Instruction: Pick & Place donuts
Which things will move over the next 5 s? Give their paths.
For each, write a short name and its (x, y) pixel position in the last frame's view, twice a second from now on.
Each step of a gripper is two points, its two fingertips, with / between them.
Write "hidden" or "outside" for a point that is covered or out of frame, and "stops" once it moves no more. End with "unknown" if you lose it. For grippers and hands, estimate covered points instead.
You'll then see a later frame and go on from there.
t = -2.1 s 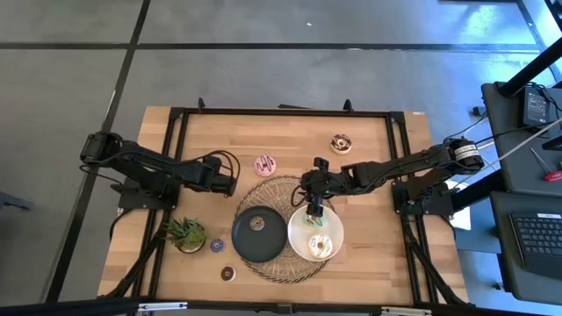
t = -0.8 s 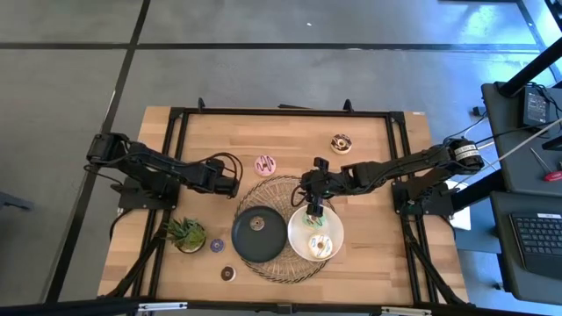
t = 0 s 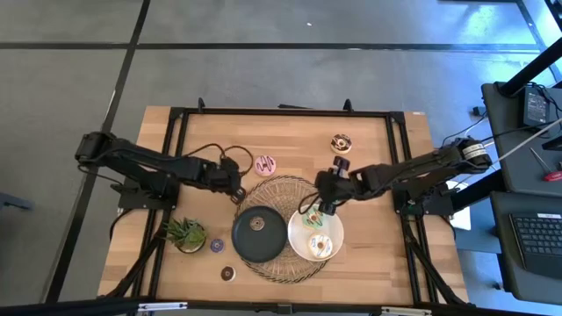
small orange donut: (239, 193) (259, 231) hidden hidden hidden hidden hidden hidden (260, 241) stops
robot's left gripper: (237, 184)/(237, 184) (260, 228)/(260, 228) (262, 238)/(262, 238) (262, 234)/(262, 235) (262, 234)/(262, 236) (261, 234)/(262, 238) (260, 233)/(261, 241) (259, 227)/(261, 235) (233, 231)/(237, 238) (220, 238)/(221, 245) (220, 239)/(220, 246)
robot's right gripper: (318, 188)/(321, 179) (318, 184)/(321, 175) (317, 183)/(321, 175) (317, 183)/(321, 175) (317, 186)/(320, 178) (318, 200)/(320, 191) (318, 201)/(320, 192) (316, 201)/(319, 192) (312, 201)/(314, 192) stops

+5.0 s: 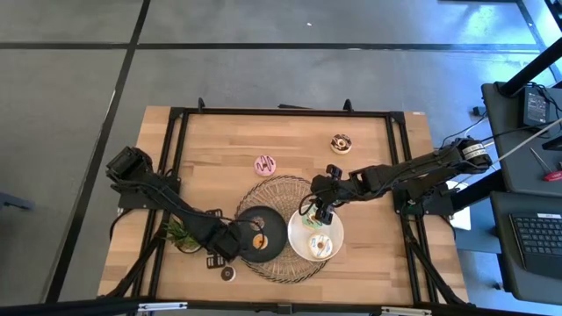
robot's left gripper: (220, 239)/(220, 246) (219, 240)/(219, 247) (220, 240)/(219, 247) (220, 241)/(220, 247) (220, 240)/(220, 246) (218, 239)/(218, 239) (234, 231)/(234, 231) (248, 230)/(248, 230) (246, 232)/(246, 232) stops

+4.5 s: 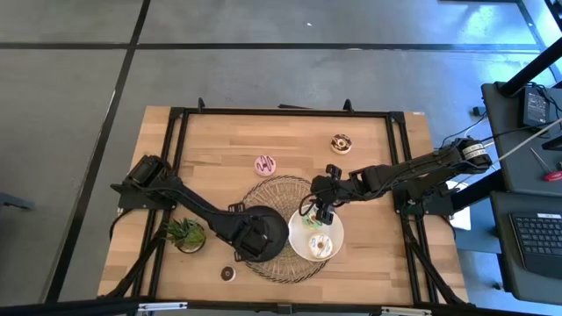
robot's left gripper: (246, 231)/(246, 233) (246, 228)/(247, 234) (246, 225)/(247, 232) (237, 241)/(239, 248) (230, 262)/(230, 270) (230, 268)/(230, 274) (229, 267)/(229, 273) (228, 268)/(228, 274) (224, 272)/(224, 276) (244, 249)/(244, 250) (271, 220)/(272, 220)

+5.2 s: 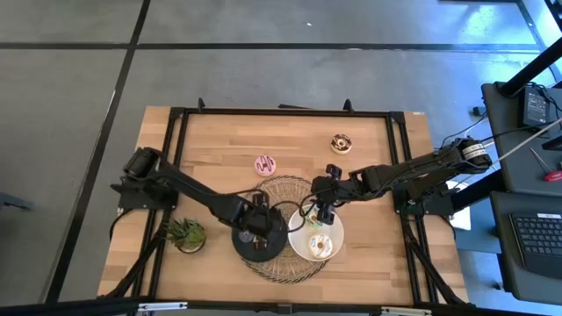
robot's right gripper: (311, 201)/(313, 192) (311, 201)/(313, 192) (311, 201)/(313, 192) (311, 201)/(313, 192) (311, 201)/(314, 192) (311, 201)/(314, 192) (311, 201)/(314, 192) (311, 201)/(313, 192) (301, 206)/(302, 197) stops

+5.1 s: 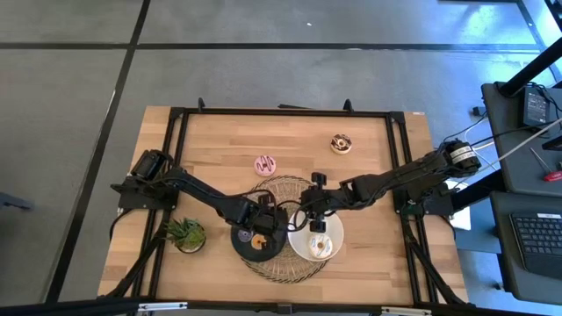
robot's left gripper: (281, 219)/(282, 228) (280, 223)/(281, 231) (277, 225)/(277, 234) (272, 226)/(272, 234) (270, 226)/(270, 235) (270, 225)/(271, 234) (276, 210)/(276, 219) (265, 193)/(265, 202) (257, 186)/(257, 195) stops
robot's right gripper: (299, 209)/(300, 200) (300, 209)/(300, 200) (300, 209)/(301, 200) (300, 209)/(301, 200) (301, 209)/(301, 200) (301, 209)/(302, 200) (318, 191)/(321, 182) (337, 161)/(343, 154) (342, 137)/(349, 134) (345, 142)/(352, 139) (345, 144)/(349, 142)

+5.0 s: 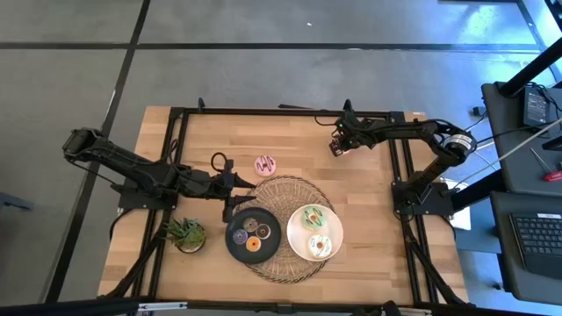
large striped chocolate donut: (341, 144) (330, 157) (314, 202) (304, 226) (301, 233) stops
robot's right gripper: (345, 144)/(349, 142) (339, 147)/(339, 147) (316, 198)/(317, 198) (308, 224)/(308, 224) (305, 228)/(305, 227) (302, 229)/(302, 228) (302, 231)/(303, 231) (301, 230)/(302, 226) (302, 234)/(304, 227) (300, 234)/(302, 226) (300, 231)/(301, 224)

